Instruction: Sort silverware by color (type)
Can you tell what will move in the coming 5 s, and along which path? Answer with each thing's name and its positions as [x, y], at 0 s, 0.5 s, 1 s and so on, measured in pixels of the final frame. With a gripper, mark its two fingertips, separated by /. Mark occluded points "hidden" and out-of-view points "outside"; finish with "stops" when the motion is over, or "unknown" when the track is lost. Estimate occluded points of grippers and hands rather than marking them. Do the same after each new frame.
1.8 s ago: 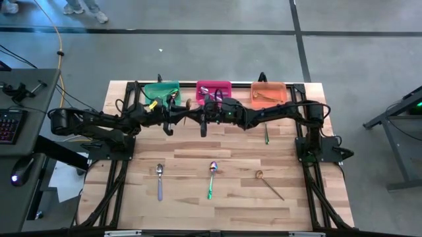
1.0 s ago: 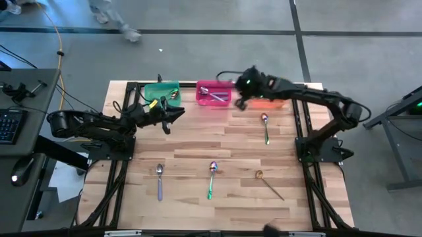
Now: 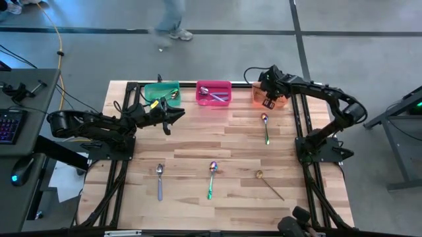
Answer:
iridescent spoon: [266, 127] [266, 127] [266, 127] [266, 127] [263, 125] [244, 120] [230, 115] [214, 116] [208, 116] [203, 111] [185, 104]
robot's left gripper: [185, 110]/[185, 113] [185, 112]/[186, 114] [185, 112]/[186, 114] [186, 113]/[186, 115] [186, 113]/[186, 115] [187, 117]/[188, 119] [203, 121]/[203, 125] [214, 115]/[213, 123] [214, 116]/[213, 122] [212, 119]/[211, 119] [189, 105]/[189, 105]
robot's right gripper: [270, 94]/[271, 92] [259, 99]/[259, 98] [259, 121]/[262, 119] [265, 124]/[270, 124] [263, 122]/[263, 122] [241, 116]/[241, 116] [228, 110]/[228, 110] [212, 115]/[212, 115] [205, 116]/[205, 116] [205, 114]/[205, 112] [213, 108]/[213, 106]

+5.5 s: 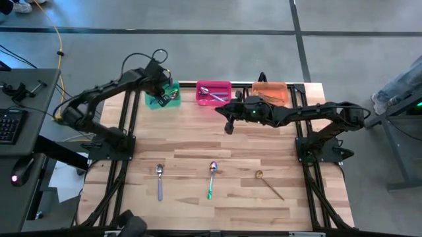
silver spoon with lavender handle: [160, 181] [160, 181] [160, 181] [160, 181] [160, 181] [160, 181] hidden [182, 184] stops
robot's left gripper: [163, 94]/[163, 94] [162, 97]/[163, 97] [163, 91]/[163, 92] [171, 116]/[171, 116] [164, 152]/[164, 153] [154, 177]/[159, 179] [156, 178]/[160, 179] [178, 175]/[178, 175] [187, 181]/[187, 182] [186, 183]/[189, 188] [182, 182]/[183, 183]
robot's right gripper: [216, 109]/[216, 109] [216, 109]/[216, 109] [216, 110]/[216, 110] [225, 115]/[225, 115] [223, 123]/[223, 123] [222, 133]/[222, 133] [222, 141]/[222, 141] [222, 143]/[222, 143] [215, 148]/[216, 143] stops

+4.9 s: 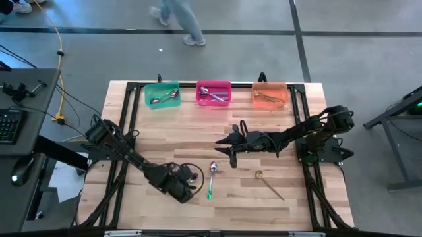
silver spoon with lavender handle: [181, 184] [179, 183] [179, 167] [189, 148] [195, 137] [196, 135] [200, 129] [210, 108] [216, 90] stops
robot's left gripper: [184, 181]/[186, 184] [182, 181]/[182, 181] [182, 168]/[182, 168] [193, 144]/[193, 144] [197, 134]/[197, 134] [197, 132]/[197, 132] [197, 132]/[197, 135] [194, 132]/[194, 133] stops
robot's right gripper: [215, 149]/[215, 144] [214, 146]/[215, 140] [214, 140]/[215, 135] [213, 145]/[214, 140] [194, 142]/[195, 135] [189, 136]/[190, 135] [191, 135]/[191, 135] [209, 110]/[209, 110] [216, 91]/[217, 90] [216, 96]/[216, 95] [215, 93]/[216, 89]

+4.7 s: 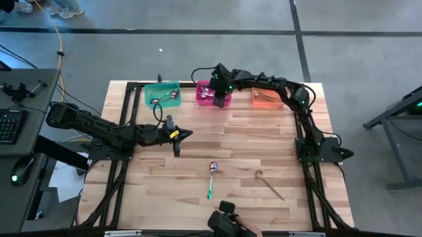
thin gold spoon: [268, 184] [268, 184] [268, 184] [268, 184] [268, 184] [268, 184] [255, 163] [256, 135] [267, 101] [269, 96] hidden
robot's left gripper: [193, 133]/[193, 133] [189, 133]/[189, 133] [183, 132]/[183, 132] [184, 135]/[184, 135] [183, 131]/[183, 131] [183, 130]/[183, 130] [183, 131]/[183, 131] [183, 131]/[183, 131] [183, 131]/[183, 131] [183, 131]/[183, 131] [186, 140]/[186, 140]
robot's right gripper: [215, 96]/[216, 93] [213, 89]/[214, 89] [219, 113]/[219, 113] [244, 144]/[244, 144] [258, 175]/[262, 171] [266, 183]/[269, 179] [255, 172]/[255, 172] [258, 122]/[258, 122] [267, 89]/[267, 89] [265, 93]/[265, 91] [252, 90]/[252, 90]

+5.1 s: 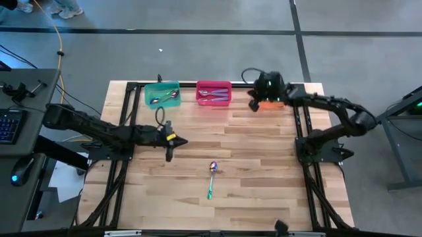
iridescent spoon: [212, 179] [212, 179] [212, 179] [216, 179] [220, 179] [224, 178] [221, 176] hidden hidden [173, 103] [167, 92]
robot's left gripper: [188, 142]/[188, 142] [201, 154]/[201, 154] [209, 167]/[212, 171] [211, 173]/[216, 177] [218, 170]/[222, 174] [220, 171]/[227, 175] [217, 163]/[222, 168] [205, 156]/[206, 156] [193, 143]/[193, 143] [174, 105]/[174, 106] [166, 90]/[166, 90]
robot's right gripper: [248, 93]/[248, 93] [240, 118]/[240, 118] [239, 129]/[239, 129] stops

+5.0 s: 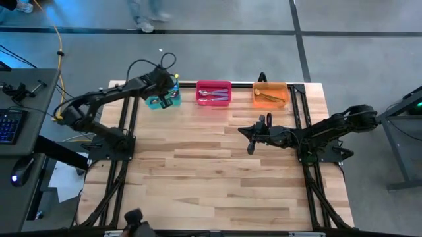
robot's left gripper: [166, 90]/[166, 90] [171, 89]/[171, 89] [167, 91]/[167, 91] [167, 88]/[168, 89] [183, 99]/[183, 99] [184, 117]/[184, 117] [177, 120]/[177, 120] [173, 120]/[173, 120] [165, 118]/[165, 118] stops
robot's right gripper: [238, 130]/[238, 130] [238, 130]/[238, 130] [238, 130]/[238, 130] [237, 129]/[237, 129] [237, 123]/[237, 123] [248, 118]/[248, 118] [258, 116]/[258, 116] [263, 115]/[263, 115] [269, 113]/[269, 113] stops

